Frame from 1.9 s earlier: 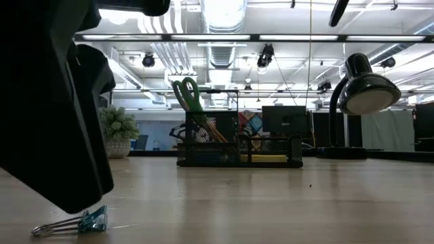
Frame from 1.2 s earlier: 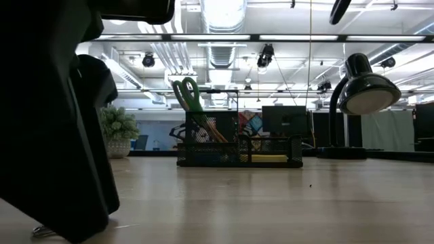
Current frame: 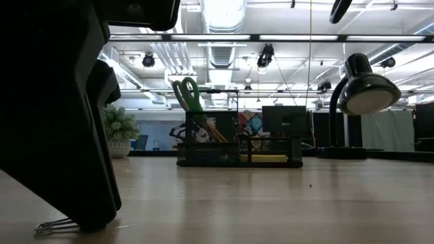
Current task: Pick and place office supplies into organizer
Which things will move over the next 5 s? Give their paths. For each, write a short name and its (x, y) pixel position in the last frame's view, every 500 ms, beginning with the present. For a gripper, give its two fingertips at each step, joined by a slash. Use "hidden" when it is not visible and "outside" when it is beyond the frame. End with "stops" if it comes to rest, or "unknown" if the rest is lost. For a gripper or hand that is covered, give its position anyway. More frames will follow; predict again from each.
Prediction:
black mesh desk organizer: (235, 144) (235, 144) (235, 144) (234, 143) (233, 141) (239, 144) (244, 144) (248, 144) stops
robot's left gripper: (106, 221)/(103, 226) (218, 87)/(222, 84) (228, 96)/(231, 95) (215, 120)/(218, 120) (208, 126)/(213, 126) (224, 112)/(234, 109) (229, 67)/(238, 58) outside outside outside (65, 69)/(70, 47)

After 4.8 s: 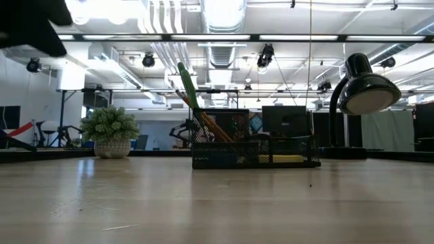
black pen: hidden hidden hidden hidden hidden hidden (235, 14) (227, 41) (222, 63) (234, 66) (252, 76)
robot's left gripper: (66, 51)/(70, 25) (69, 73)/(75, 53) (68, 74)/(73, 54) (67, 74)/(73, 54) (70, 61)/(76, 38) (84, 19)/outside (72, 11)/outside (48, 43)/(49, 35) (46, 48)/(47, 43) (46, 48)/(47, 43) (50, 45)/(51, 39)
robot's right gripper: outside outside outside outside outside outside outside (241, 42)/(241, 43) (243, 61)/(242, 61) (250, 59)/(249, 58) (273, 61)/(272, 60)

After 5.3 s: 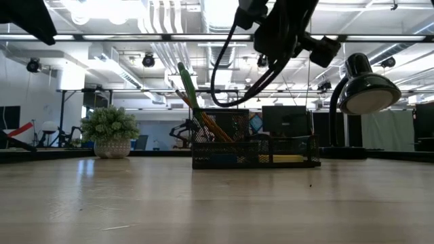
black pen: (262, 81) (252, 85) (243, 96) (232, 103) (230, 120) (230, 124) stops
robot's left gripper: (53, 43)/(54, 35) (57, 41)/(58, 34) (60, 40)/(62, 33) (60, 40)/(62, 32) (61, 39)/(62, 31) (61, 38)/(63, 29) (63, 37)/(65, 27) (55, 56)/(57, 49) (51, 57)/(52, 49) stops
robot's right gripper: (274, 69)/(273, 68) (263, 75)/(262, 75) (256, 86)/(254, 85) (253, 90)/(250, 89) (246, 92)/(240, 87) (273, 58)/(267, 52) outside/(410, 7) outside outside outside outside

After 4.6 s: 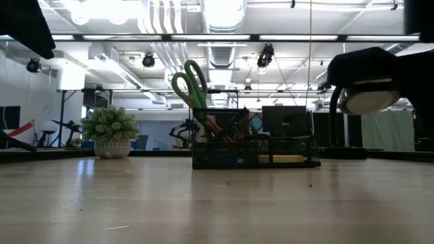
black pen: hidden hidden hidden hidden (256, 68) (243, 84) (236, 106) (235, 113) (234, 121) stops
robot's left gripper: (51, 57)/(53, 49) (51, 57)/(53, 49) (51, 57)/(53, 49) (53, 47)/(56, 36) (55, 43)/(57, 31) (57, 44)/(59, 33) (58, 44)/(60, 33) (60, 44)/(63, 33) (61, 43)/(64, 32) (72, 30)/(75, 15) outside
robot's right gripper: outside outside outside/(433, 151) (326, 70)/(325, 70) (260, 58)/(259, 57) (261, 80)/(260, 80) (250, 91)/(249, 90) (250, 96)/(247, 94) (244, 88)/(238, 83) (265, 15)/(265, 15) outside

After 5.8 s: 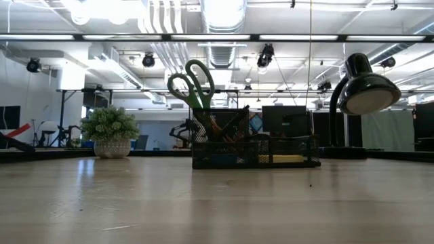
robot's left gripper: outside outside outside outside (107, 39)/(97, 26) (103, 60)/(94, 49) (103, 73)/(95, 62) (104, 77)/(96, 66) stops
robot's right gripper: outside outside outside outside (299, 3)/(297, 7) (321, 21)/(318, 25) (320, 49)/(318, 52) (320, 53)/(318, 56) (331, 45)/(328, 49) (343, 18)/(340, 21) (350, 6)/(347, 10)

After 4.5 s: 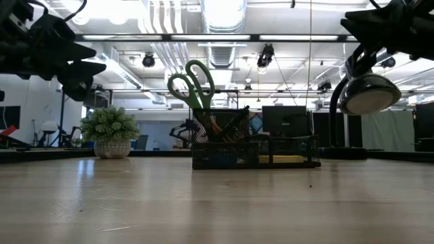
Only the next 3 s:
robot's right gripper: (343, 18)/(340, 21) (350, 6)/(347, 10) (349, 25)/(346, 29) (346, 58)/(344, 61) stops

